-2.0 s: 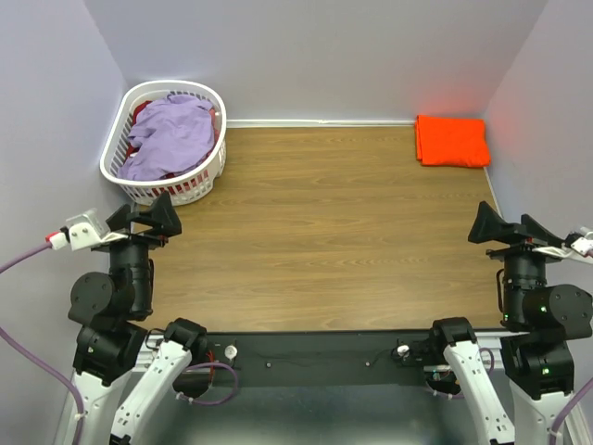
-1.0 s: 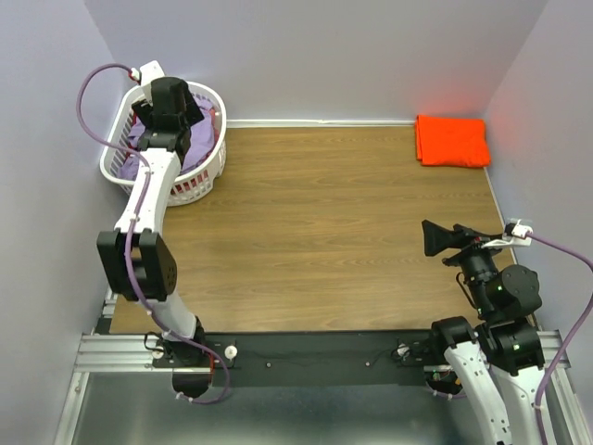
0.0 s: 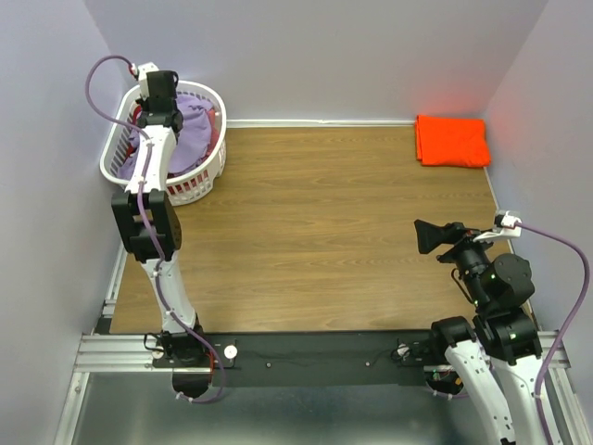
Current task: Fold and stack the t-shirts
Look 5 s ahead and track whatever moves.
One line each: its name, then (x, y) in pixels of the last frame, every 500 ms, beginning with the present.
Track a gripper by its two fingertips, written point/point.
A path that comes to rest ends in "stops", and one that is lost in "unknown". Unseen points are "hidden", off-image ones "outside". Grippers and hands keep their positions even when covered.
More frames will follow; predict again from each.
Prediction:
purple t-shirt: (170, 135) (183, 125) (246, 134) (366, 202) (355, 210) (343, 218) (332, 225) (334, 221) (336, 216) stops
robot's left gripper: (157, 121)/(157, 121) (158, 50)/(158, 50) (279, 34)/(279, 34) (316, 106)/(316, 106) (298, 163)/(325, 170) (270, 219)/(289, 221) (274, 247)/(291, 251) (280, 249)/(298, 253) (258, 227)/(277, 227) (246, 224)/(265, 223) (245, 225)/(265, 224)
robot's right gripper: (419, 219)/(445, 223) (414, 220)/(440, 223) (419, 210)/(445, 211) (424, 206)/(453, 207) (401, 211)/(427, 216) (387, 240)/(400, 245) (405, 231)/(410, 234) (397, 198)/(410, 206) (333, 259)/(343, 256) (326, 284)/(337, 278) (325, 281)/(334, 275)

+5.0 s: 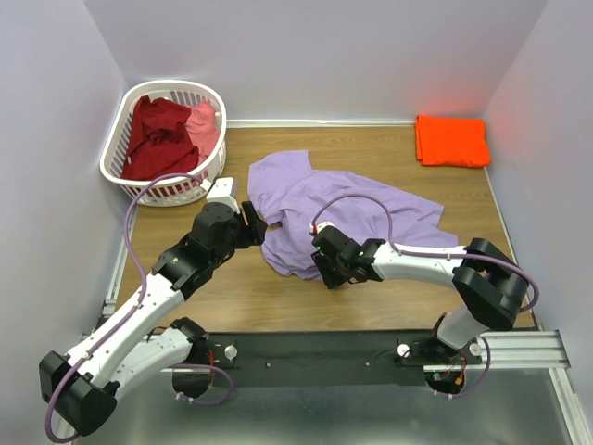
purple t-shirt: (336, 216) (335, 218) (331, 224) (329, 227) (329, 227) (326, 254) (331, 273) stops
robot's left gripper: (245, 225)/(265, 224) (242, 226)/(262, 224) (233, 217)/(254, 214) (255, 209)/(275, 209) (280, 228)/(295, 231) (300, 291)/(306, 294) (273, 232)/(290, 231) (230, 227)/(245, 225) (255, 232)/(262, 232) (311, 261)/(315, 262) (274, 227)/(284, 227)
robot's right gripper: (325, 281)/(334, 275) (317, 279)/(317, 279) (282, 297)/(291, 288) (376, 228)/(390, 231) (393, 238)/(406, 244) (402, 254)/(413, 263) (388, 235)/(408, 246) (377, 237)/(399, 245) stops

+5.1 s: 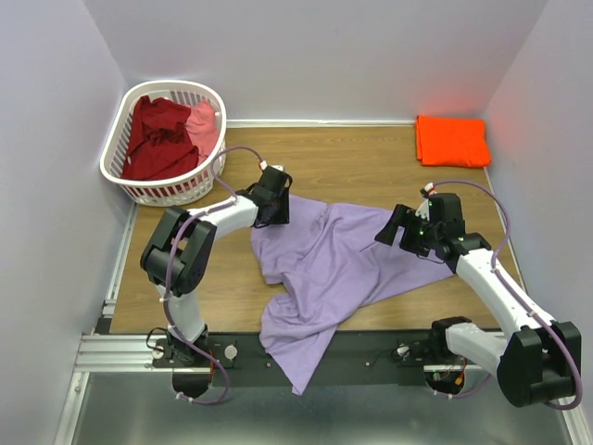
purple t-shirt: (334, 270) (334, 270) (334, 270) (334, 270) (333, 270) (333, 270) (332, 270) (330, 269) (328, 268) (328, 268) (328, 219)
robot's left gripper: (272, 218)/(285, 218) (258, 179)/(275, 179) (260, 192)/(272, 194) (263, 197)/(273, 199) (268, 199)/(272, 200) (267, 200)/(267, 200) (257, 199)/(257, 199) (238, 193)/(238, 193) (231, 189)/(231, 189) stops
robot's right gripper: (377, 237)/(399, 245) (382, 230)/(405, 237) (383, 230)/(406, 238) (383, 231)/(406, 239) (383, 231)/(406, 239) (394, 218)/(417, 227) (420, 211)/(437, 220) (424, 219)/(440, 228) (426, 217)/(438, 222) (427, 218)/(432, 221) (426, 218)/(426, 218)

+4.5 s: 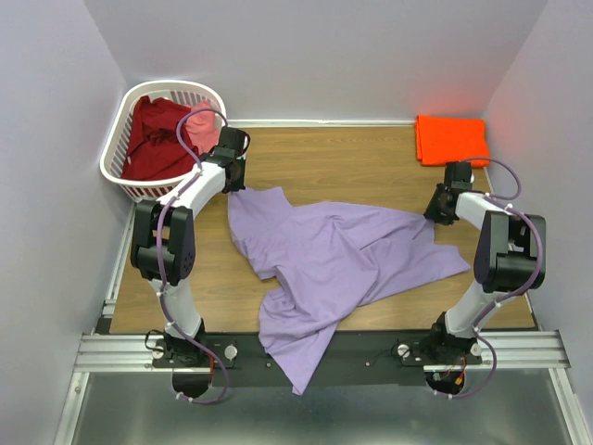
purple t-shirt: (328, 268) (328, 219) (329, 170) (329, 134) (340, 227) (333, 277) (330, 285) (329, 285) (327, 283) (324, 284) (317, 291)
robot's left gripper: (232, 188)/(232, 188) (232, 185)/(232, 185) (211, 85)/(211, 85) (91, 84)/(91, 84) (154, 85)/(154, 85) (239, 191)/(239, 191) (239, 176)/(239, 176) (236, 176)/(236, 176) (234, 176)/(234, 176) (228, 182)/(228, 182) (225, 189)/(225, 189)
robot's right gripper: (427, 218)/(432, 221) (426, 218)/(426, 218) (478, 114)/(478, 114) (574, 117)/(574, 117) (547, 122)/(547, 122) (427, 218)/(431, 220) (413, 207)/(427, 214) (403, 229)/(418, 237) (402, 224)/(402, 224) (407, 215)/(407, 215) (386, 274)/(399, 279)

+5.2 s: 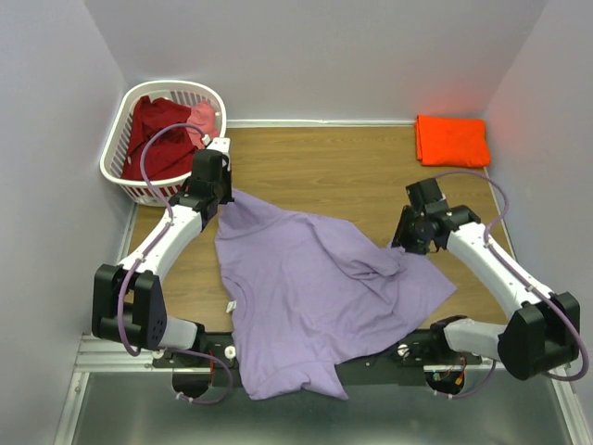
purple t-shirt: (317, 291) (317, 291) (325, 284) (327, 279) (327, 278) (327, 278) (327, 278) (327, 278) (325, 280) (320, 288) (317, 292)
robot's left gripper: (224, 189)/(224, 189) (221, 188)/(221, 188) (208, 185)/(208, 185) (211, 182)/(211, 182) (213, 184)/(213, 184) stops
robot's right gripper: (395, 244)/(406, 248) (409, 247)/(409, 248) (444, 255)/(444, 256) (452, 233)/(457, 241) (391, 203)/(404, 206) (381, 208)/(402, 205) (378, 206)/(388, 203) (383, 207)/(383, 207) (379, 218)/(379, 218) (365, 272)/(365, 272) (359, 270)/(373, 271)

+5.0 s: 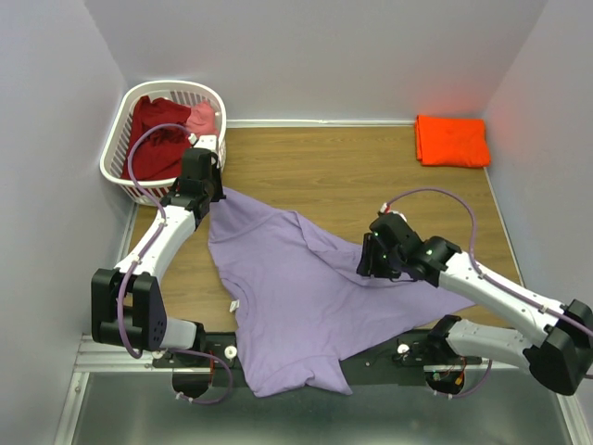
purple t-shirt: (317, 292) (317, 292) (317, 292) (317, 292) (321, 281) (325, 270) (329, 253) (329, 250) stops
robot's left gripper: (215, 187)/(215, 187) (215, 187)/(215, 187) (215, 187)/(215, 187) (215, 187)/(215, 187) (215, 187)/(215, 187) (224, 154)/(224, 154) (235, 142)/(235, 142) stops
robot's right gripper: (359, 270)/(373, 271) (372, 253)/(389, 255) (369, 250)/(384, 248) (367, 256)/(375, 254) (375, 252)/(375, 252) (403, 187)/(403, 187) (418, 173)/(420, 173) (411, 175)/(414, 175) (407, 179)/(417, 181) (403, 172)/(415, 173) (412, 173)/(412, 173)

